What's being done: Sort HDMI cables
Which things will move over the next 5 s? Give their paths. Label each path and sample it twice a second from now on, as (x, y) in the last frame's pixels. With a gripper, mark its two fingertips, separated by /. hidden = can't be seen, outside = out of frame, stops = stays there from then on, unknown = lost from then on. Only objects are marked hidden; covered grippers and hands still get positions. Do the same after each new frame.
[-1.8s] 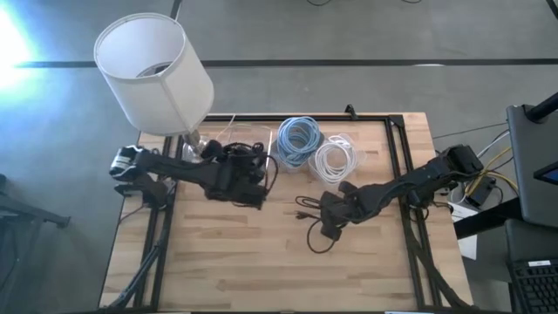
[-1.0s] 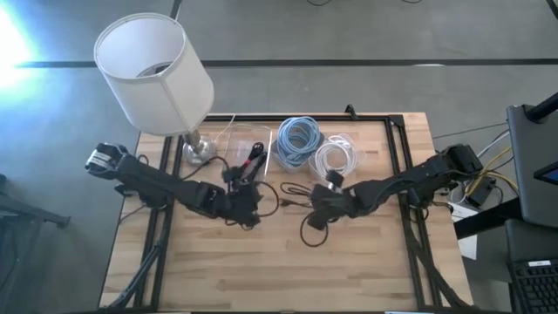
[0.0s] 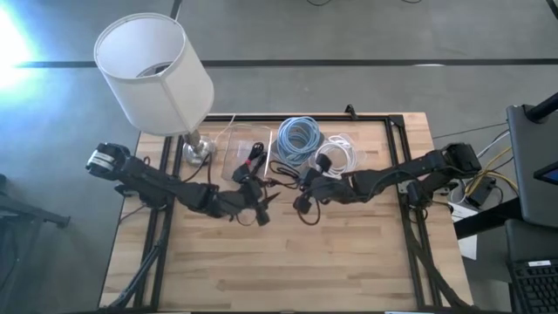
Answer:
black bundled HDMI cable: (287, 174) (283, 179) (278, 181) (278, 183) (271, 175) (265, 167) (258, 159) hidden hidden hidden (255, 168)
robot's left gripper: (275, 182)/(279, 191) (278, 175)/(283, 184) (281, 176)/(284, 184) (282, 180)/(282, 180) (282, 181)/(282, 182) (279, 174)/(279, 174) (252, 151)/(253, 151) (253, 159)/(253, 159) (252, 164)/(255, 166) (253, 161)/(256, 163) (249, 167)/(252, 171)
robot's right gripper: (294, 176)/(294, 176) (289, 181)/(289, 180) (285, 186)/(285, 185) (285, 186)/(286, 185) (285, 188)/(287, 181) (296, 186)/(299, 179) (299, 188)/(301, 180) stops

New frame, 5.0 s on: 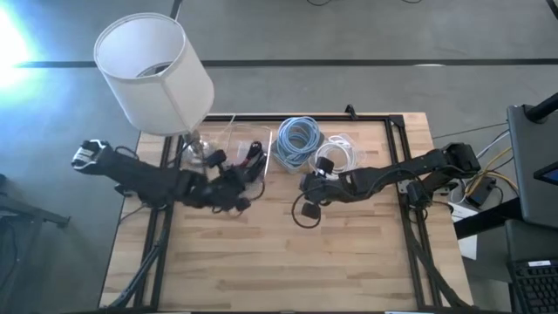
robot's left gripper: (249, 167)/(252, 171) (232, 163)/(235, 168) (216, 160)/(218, 165) (214, 172)/(214, 177) (207, 176)/(208, 181) (212, 178)/(212, 183) (214, 174)/(215, 179) (213, 169)/(214, 174) stops
robot's right gripper: (300, 187)/(302, 182) (300, 185)/(301, 181) (319, 178)/(320, 174) (338, 188)/(337, 182) (344, 185)/(344, 181) (342, 175)/(342, 171) (345, 178)/(345, 174) (345, 177)/(345, 172) (351, 170)/(352, 166) stops

